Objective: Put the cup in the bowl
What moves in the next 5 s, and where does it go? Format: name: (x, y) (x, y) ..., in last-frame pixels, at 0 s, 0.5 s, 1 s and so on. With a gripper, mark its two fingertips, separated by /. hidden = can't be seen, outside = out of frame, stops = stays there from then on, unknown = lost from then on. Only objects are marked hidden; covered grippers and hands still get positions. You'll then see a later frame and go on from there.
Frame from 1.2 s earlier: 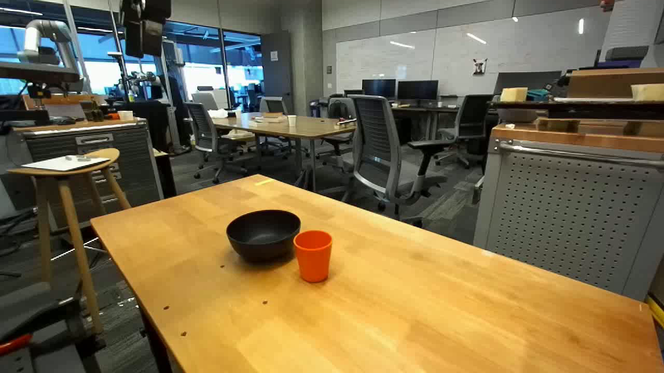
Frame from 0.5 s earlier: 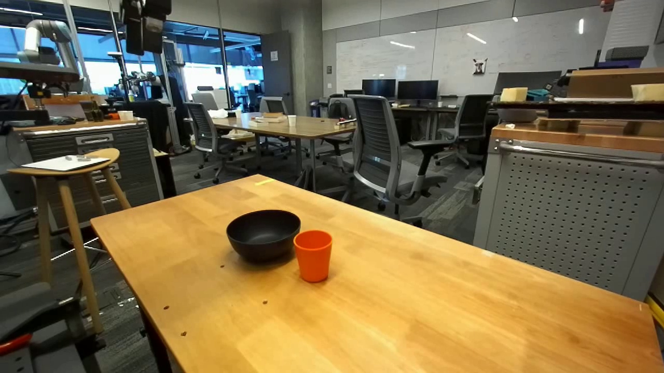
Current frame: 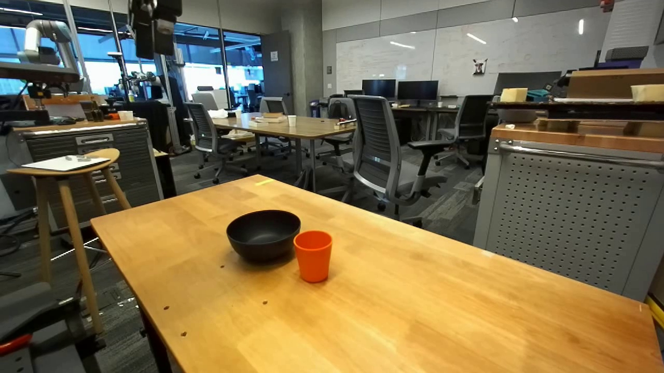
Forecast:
orange cup: (312, 255) (312, 255) (312, 255) (312, 255) (312, 255) (312, 255) (312, 255) (312, 255) (314, 256) (311, 249) (289, 226)
gripper: (164, 52)/(147, 58) (269, 63)/(244, 71) (339, 107)/(310, 109) (351, 155)/(323, 150) (349, 182)/(323, 173) (341, 216)/(318, 202) (334, 248)/(313, 229) (334, 270)/(316, 251) (328, 272)/(321, 264) (324, 255)/(323, 254) (299, 221)/(298, 220)

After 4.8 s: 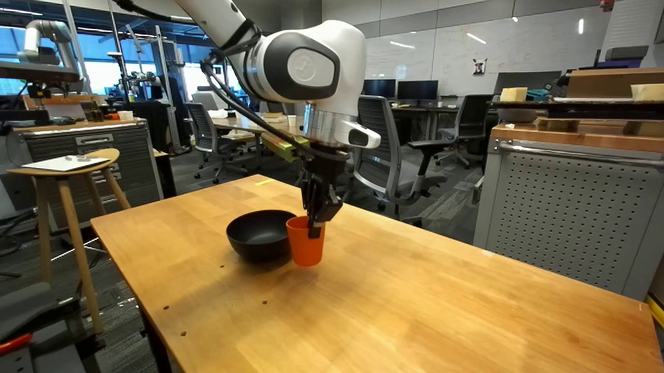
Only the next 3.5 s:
orange cup: (306, 240) (265, 207) (261, 203) (265, 216) (268, 228) (267, 231) stops
gripper: (314, 239)/(313, 238) (272, 202)/(271, 201) (268, 198)/(267, 197) (280, 209)/(279, 208) (280, 225)/(279, 224) (270, 230)/(269, 229) (280, 228)/(267, 220) (291, 194)/(268, 185)

